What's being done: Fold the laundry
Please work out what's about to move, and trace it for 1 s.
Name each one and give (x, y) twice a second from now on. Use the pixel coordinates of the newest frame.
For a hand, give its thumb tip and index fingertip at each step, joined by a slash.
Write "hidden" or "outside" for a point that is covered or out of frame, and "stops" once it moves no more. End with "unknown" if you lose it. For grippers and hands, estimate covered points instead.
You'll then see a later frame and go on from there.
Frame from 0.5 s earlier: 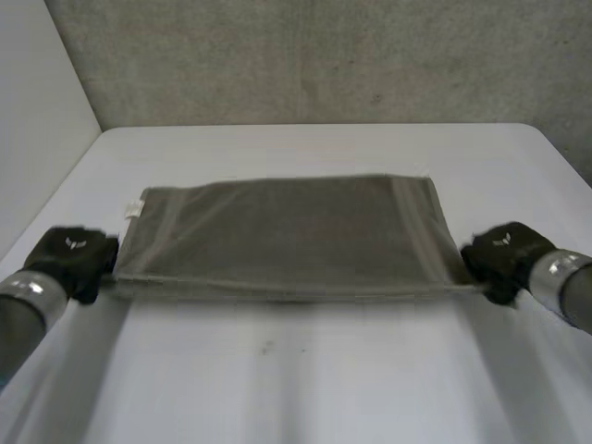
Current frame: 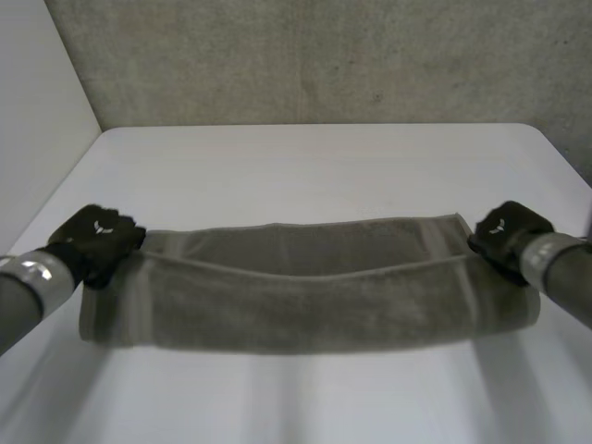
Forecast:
gray towel: (309, 287) (296, 257) (294, 263)
left robot hand: (130, 258)/(142, 241) (137, 214)/(158, 175) (127, 211)/(163, 142)
right robot hand: (483, 257)/(470, 243) (458, 189)/(445, 162) (465, 183)/(448, 135)

